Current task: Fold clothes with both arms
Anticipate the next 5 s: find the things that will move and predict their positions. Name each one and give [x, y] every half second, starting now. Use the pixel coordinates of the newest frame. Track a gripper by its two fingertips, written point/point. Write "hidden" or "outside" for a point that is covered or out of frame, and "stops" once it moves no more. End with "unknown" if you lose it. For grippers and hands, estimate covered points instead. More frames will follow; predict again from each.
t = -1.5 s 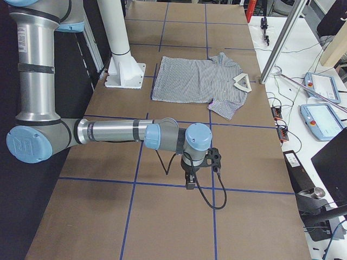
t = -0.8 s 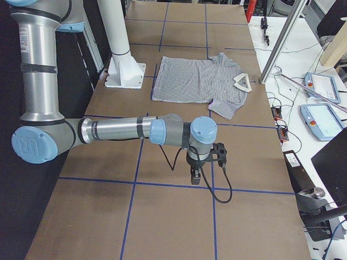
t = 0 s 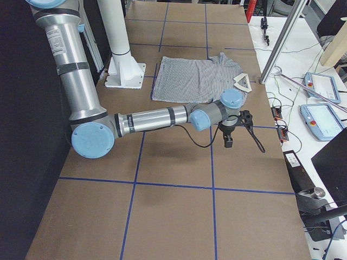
robot's left gripper: outside/[214, 1] [221, 9]/[217, 13] [224, 12]/[221, 16] stops
robot's right gripper: [222, 132]/[225, 147] [234, 109]/[237, 122] [233, 109]/[236, 120] [229, 112]/[231, 123] [228, 113]/[230, 122] [228, 116]/[229, 118] [229, 116]/[229, 116] [230, 107]/[230, 107] [222, 90]/[222, 90] [225, 86]/[226, 86] [229, 86]/[229, 86]

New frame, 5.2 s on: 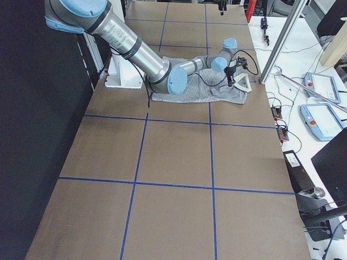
robot's left gripper: [225, 13]/[221, 17] [224, 23]/[221, 27] [220, 42]/[221, 47] [219, 49]/[222, 55] [220, 51]/[223, 57] [221, 52]/[223, 57] [222, 55]/[223, 56] [224, 54]/[224, 54] [225, 57]/[225, 57] [227, 68]/[227, 68] [227, 68]/[229, 69]
robot's right gripper: [230, 85]/[230, 86] [228, 79]/[231, 86] [220, 77]/[221, 87] [215, 77]/[215, 87] stops

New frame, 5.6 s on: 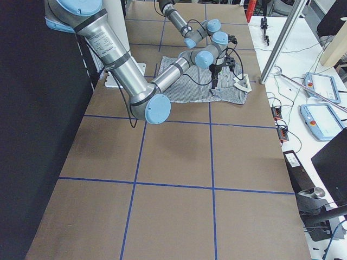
robot's left gripper: [220, 61]/[223, 66] [208, 45]/[209, 50] [205, 40]/[205, 44] [205, 39]/[205, 44] [205, 39]/[205, 44] [205, 39]/[205, 43] [205, 39]/[205, 43] [204, 39]/[205, 44] [189, 47]/[191, 51] [169, 54]/[173, 59] [163, 56]/[167, 61]
robot's right gripper: [208, 79]/[207, 89] [185, 84]/[183, 93] [167, 86]/[163, 96] [161, 91]/[157, 100] [159, 94]/[154, 102] [157, 95]/[153, 102] [154, 98]/[154, 99] [155, 95]/[155, 96] [159, 91]/[159, 91] [161, 88]/[161, 88] [162, 86]/[162, 87]

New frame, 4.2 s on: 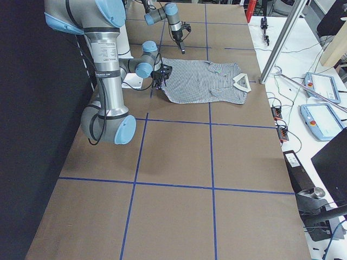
striped polo shirt: [202, 81] [202, 81] [202, 81] [203, 81] [203, 81] [203, 81] [203, 80] [198, 79] [182, 76] [183, 78] [188, 79]
robot's left gripper: [180, 50]/[183, 55] [165, 55]/[169, 61] [162, 56]/[166, 61] [161, 56]/[165, 62] [161, 57]/[164, 62] [162, 59]/[162, 59] [162, 57]/[162, 57] [156, 50]/[156, 50] [141, 39]/[141, 39] [147, 39]/[147, 39] [172, 41]/[172, 41]
robot's right gripper: [160, 89]/[160, 90] [162, 87]/[162, 87] [162, 86]/[162, 87] [162, 86]/[162, 87] [162, 87]/[162, 87] [163, 87]/[162, 88] [163, 85]/[162, 86] [155, 81]/[155, 81] [139, 73]/[139, 73] [153, 73]/[153, 73] [182, 80]/[182, 81]

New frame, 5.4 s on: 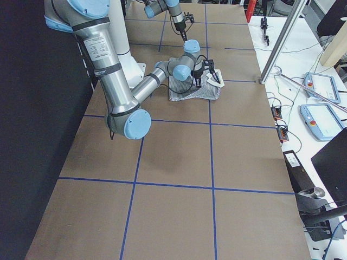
robot's left gripper: [188, 46]/[188, 46] [194, 49]/[194, 49] [201, 52]/[201, 52] [207, 52]/[207, 52] [209, 53]/[209, 53] [210, 52]/[210, 52] [210, 53]/[210, 53] [208, 50]/[211, 54] stops
robot's right gripper: [202, 87]/[202, 87] [216, 89]/[216, 89] [220, 91]/[220, 91] [221, 91]/[221, 91] [220, 91]/[220, 91] [220, 91]/[220, 91] [220, 90]/[220, 90] [219, 88]/[220, 94] [211, 82]/[210, 93] [191, 84]/[188, 94] [184, 90]/[181, 100]

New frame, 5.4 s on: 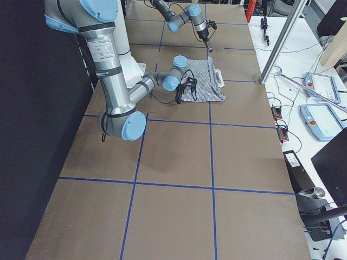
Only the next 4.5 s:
striped polo shirt: [199, 80] [199, 80] [199, 80] [192, 83] [179, 89] [170, 92] stops
robot's left gripper: [207, 48]/[210, 53] [207, 48]/[210, 53] [207, 48]/[210, 53] [207, 48]/[210, 53] [207, 48]/[210, 53] [206, 49]/[209, 53] [197, 49]/[200, 54] [175, 56]/[180, 61] [162, 63]/[167, 69] [163, 64]/[167, 69]
robot's right gripper: [182, 94]/[179, 103] [181, 95]/[179, 103] [180, 98]/[179, 98] [176, 97]/[176, 98] [153, 99]/[153, 100] [136, 95]/[135, 97] [153, 84]/[149, 93] [170, 69]/[166, 81] [174, 67]/[170, 79] [175, 67]/[171, 79]

